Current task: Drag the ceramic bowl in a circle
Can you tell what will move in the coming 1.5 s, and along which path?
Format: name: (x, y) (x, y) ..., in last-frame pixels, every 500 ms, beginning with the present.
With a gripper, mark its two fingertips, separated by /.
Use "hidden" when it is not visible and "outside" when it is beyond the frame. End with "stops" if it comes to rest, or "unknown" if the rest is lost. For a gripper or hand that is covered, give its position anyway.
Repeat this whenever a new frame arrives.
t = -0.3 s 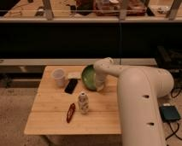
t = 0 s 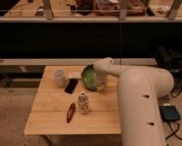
green ceramic bowl: (94, 78) (94, 78) (103, 83) (112, 89)
robot's right gripper: (95, 88)/(95, 87) (96, 88)/(96, 87) (107, 92)/(106, 91) (115, 98)/(114, 97)

